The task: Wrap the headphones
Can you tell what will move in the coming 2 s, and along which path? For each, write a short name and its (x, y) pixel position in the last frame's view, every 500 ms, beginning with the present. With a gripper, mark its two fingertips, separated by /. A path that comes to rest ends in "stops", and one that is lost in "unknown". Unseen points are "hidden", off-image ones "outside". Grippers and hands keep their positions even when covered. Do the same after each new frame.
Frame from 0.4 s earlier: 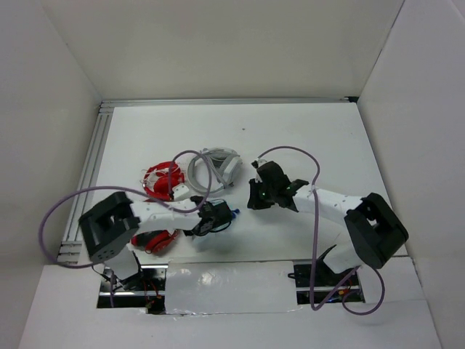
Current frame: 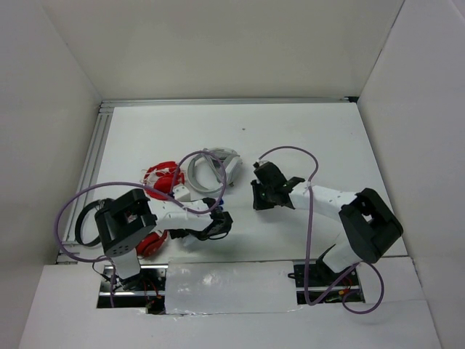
robot's left gripper: (166, 227)/(178, 221) (163, 228)/(185, 216) (209, 193)/(234, 192) (199, 142)/(219, 144) (180, 139)/(201, 140)
robot's right gripper: (254, 207)/(257, 206) (251, 202)/(258, 201) (251, 181)/(274, 180) (292, 170)/(314, 183) (313, 170)/(333, 187)

